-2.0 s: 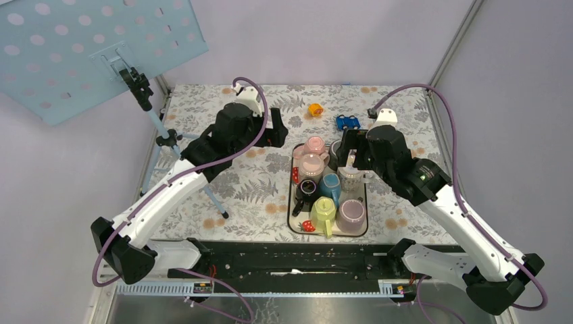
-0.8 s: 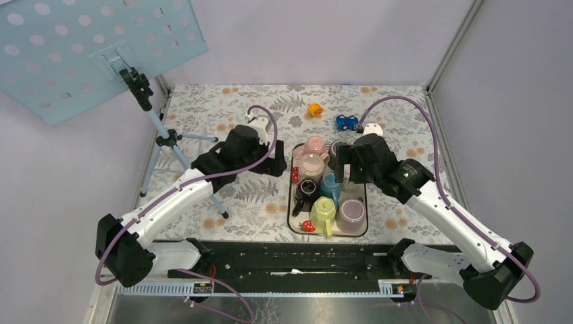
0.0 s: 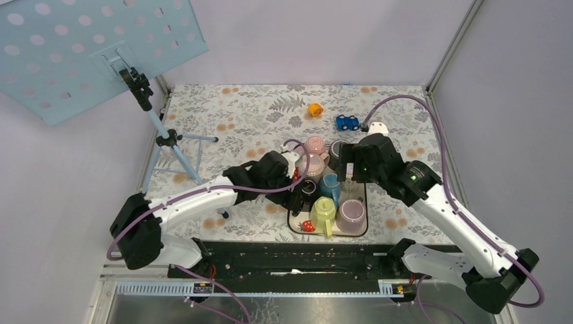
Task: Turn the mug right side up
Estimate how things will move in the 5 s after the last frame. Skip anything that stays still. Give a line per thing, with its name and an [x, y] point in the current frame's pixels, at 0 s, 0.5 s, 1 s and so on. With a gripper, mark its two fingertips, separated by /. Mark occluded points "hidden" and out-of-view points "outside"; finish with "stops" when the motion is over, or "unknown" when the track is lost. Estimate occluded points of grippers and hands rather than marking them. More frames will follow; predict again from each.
black mug: [307, 191] [307, 191] [307, 191] [307, 191] [307, 191] [304, 192] [302, 189] [302, 166] [308, 138] [320, 116] [332, 103]
robot's left gripper: [280, 194]/[299, 204] [290, 200]/[306, 209] [295, 202]/[305, 208] [296, 205]/[303, 209] [298, 205]/[300, 207] [293, 203]/[296, 205] [287, 200]/[290, 202] [291, 178]/[294, 180] [299, 150]/[302, 151] [315, 132]/[318, 132] [328, 123]/[330, 123]
robot's right gripper: [337, 170]/[365, 169] [349, 164]/[377, 165] [349, 165]/[377, 166] [349, 166]/[377, 167] [349, 166]/[377, 168] [346, 168]/[374, 169] [340, 168]/[368, 169] [322, 167]/[346, 165] [316, 154]/[331, 156] [314, 144]/[320, 146] [322, 133]/[322, 134]

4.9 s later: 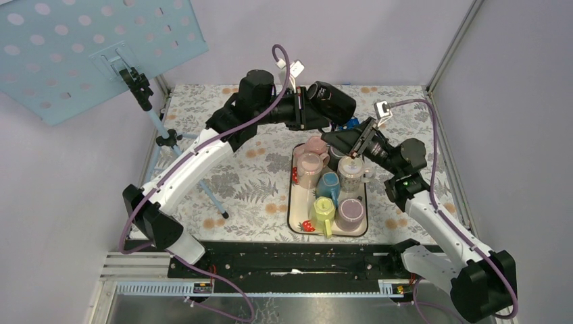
black mug: [331, 103] [337, 102] [335, 102] [333, 106] [332, 109] [340, 110] [346, 112] [350, 114] [377, 123] [379, 97] [380, 99]
robot's left gripper: [327, 123]/[329, 123] [333, 123]/[334, 123] [332, 124]/[334, 123] [331, 128]/[332, 128] [328, 128]/[333, 127] [321, 129]/[332, 128] [301, 133]/[320, 135] [294, 141]/[314, 144] [292, 142]/[312, 147] [290, 145]/[310, 150] [289, 149]/[309, 154]
robot's right gripper: [322, 134]/[322, 135] [323, 129]/[321, 131] [322, 130]/[321, 131] [321, 134]/[321, 135] [321, 135]/[322, 135] [325, 136]/[327, 137] [340, 130]/[344, 131] [353, 121]/[358, 122] [372, 109]/[376, 110] [376, 90]/[380, 91] [372, 90]/[376, 90]

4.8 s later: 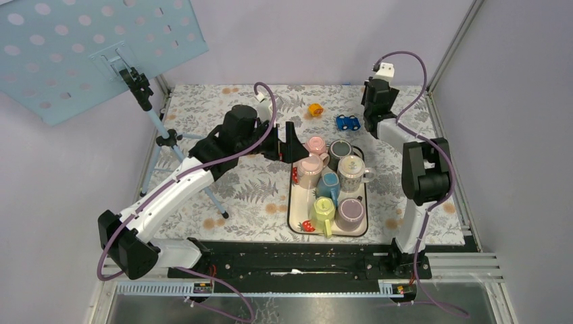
black mug: [380, 98] [380, 101] [380, 104] [380, 106] [378, 105] [370, 97] [365, 92] [364, 93] [364, 93] [364, 96] [363, 98]
robot's left gripper: [289, 148]/[309, 153] [290, 149]/[310, 154] [290, 151]/[310, 156] [289, 152]/[309, 157] [289, 153]/[309, 158] [289, 153]/[309, 158] [290, 153]/[310, 158] [290, 149]/[310, 154] [291, 147]/[311, 152] [294, 146]/[314, 150] [296, 140]/[316, 142]
robot's right gripper: [372, 91]/[376, 92] [370, 94]/[374, 95] [369, 99]/[373, 99] [369, 102]/[372, 102] [368, 99]/[373, 99] [368, 103]/[370, 103] [363, 85]/[372, 85] [356, 82]/[376, 81] [357, 90]/[377, 87] stops

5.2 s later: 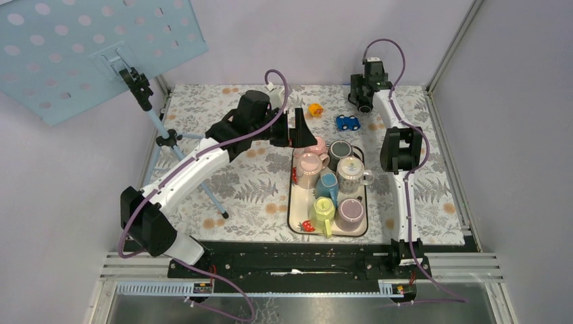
black mug: [363, 98] [363, 93] [364, 87] [359, 80] [334, 93] [323, 100] [320, 101] [318, 102] [315, 102] [306, 99] [297, 98]
robot's left gripper: [297, 140]/[317, 141] [298, 133]/[318, 132] [302, 126]/[320, 121] [307, 104]/[323, 98] [301, 99]/[315, 93] [300, 106]/[309, 102] [303, 108]/[308, 104] [305, 107]/[307, 106] [302, 106]/[303, 105] [297, 101]/[299, 100] [290, 102]/[293, 102]
robot's right gripper: [357, 97]/[378, 96] [357, 99]/[376, 100] [355, 97]/[374, 99] [348, 77]/[368, 77] [320, 99]/[336, 92] [312, 107]/[325, 96] [308, 110]/[321, 97] [307, 111]/[320, 99] [305, 111]/[317, 98] [304, 108]/[318, 94] [306, 107]/[322, 95]

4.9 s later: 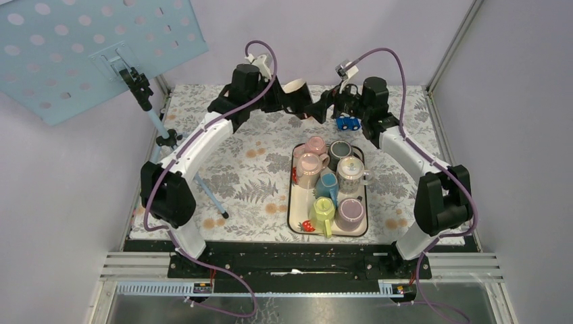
black mug: [298, 98] [289, 98] [284, 100] stops
robot's left gripper: [290, 102]/[292, 102] [283, 101]/[286, 101] [281, 104]/[284, 104] [278, 107]/[281, 107] [275, 106]/[278, 106] [273, 104]/[282, 105] [268, 104]/[284, 106] [262, 101]/[285, 101] [267, 114]/[291, 113] [266, 131]/[290, 129] [266, 134]/[290, 133]
robot's right gripper: [305, 109]/[320, 96] [318, 92]/[340, 91] [331, 109]/[355, 113] [337, 119]/[362, 123] [338, 123]/[362, 126] [337, 125]/[362, 129] [337, 127]/[361, 130] [336, 132]/[361, 135] [338, 154]/[363, 156] [344, 174]/[370, 176] [336, 184]/[363, 185]

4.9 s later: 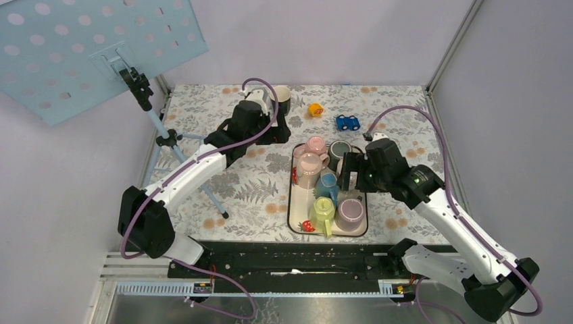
robot's left gripper: [266, 133]/[289, 132] [267, 135]/[291, 133] [267, 135]/[291, 134] [267, 135]/[290, 134] [266, 136]/[290, 135] [265, 138]/[289, 137] [264, 139]/[288, 137] [261, 140]/[285, 138] [261, 141]/[285, 138] [259, 144]/[283, 142] [258, 153]/[281, 152]
robot's right gripper: [338, 182]/[364, 183] [335, 186]/[362, 186] [333, 189]/[360, 190] [330, 193]/[357, 193] [327, 196]/[354, 195] [324, 198]/[352, 197] [322, 199]/[349, 198] [321, 197]/[349, 196] [323, 198]/[351, 196] [319, 198]/[347, 196] [313, 206]/[340, 200]

